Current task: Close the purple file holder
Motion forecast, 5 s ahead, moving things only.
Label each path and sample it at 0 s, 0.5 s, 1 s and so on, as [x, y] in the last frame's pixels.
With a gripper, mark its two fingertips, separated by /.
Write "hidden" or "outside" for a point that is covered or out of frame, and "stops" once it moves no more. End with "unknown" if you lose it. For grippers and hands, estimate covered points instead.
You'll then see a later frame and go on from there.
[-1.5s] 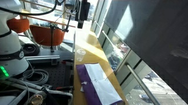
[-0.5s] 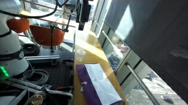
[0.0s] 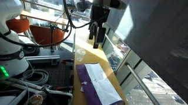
gripper: [95, 48]/[91, 40] [113, 69]/[107, 58] [129, 90]/[120, 76] [132, 104]/[123, 89] outside/[124, 91] [127, 104]/[123, 90] outside/[119, 92] [116, 104]/[114, 92] [116, 104]/[114, 92] [116, 104]/[113, 92] [114, 104]/[112, 93]

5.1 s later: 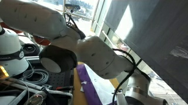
purple file holder: [97, 84] [96, 83] [95, 82] [97, 84] [101, 87] [111, 94] [113, 93] [110, 92] [105, 89] [106, 91] [109, 92]
gripper: [114, 103]/[112, 94] [113, 99]/[112, 97] [113, 97]/[113, 97] [120, 95]/[120, 95] [132, 93]/[132, 93] [149, 81]/[149, 81] [148, 81]/[148, 81] [142, 77]/[142, 77] [135, 77]/[135, 77] [136, 82]/[136, 82] [136, 80]/[136, 80]

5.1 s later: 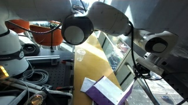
purple file holder: [109, 92] [108, 88] [106, 85] [105, 83] [104, 84] stops
gripper: [135, 79]/[135, 79] [130, 75]/[130, 75] [125, 71]/[125, 71] [123, 69]/[119, 67] [123, 68]/[115, 62] [123, 67]/[115, 60] [130, 68]/[121, 62] [119, 66]/[112, 56] [112, 61]/[106, 50] [110, 59]/[104, 49] [114, 58]/[107, 50]

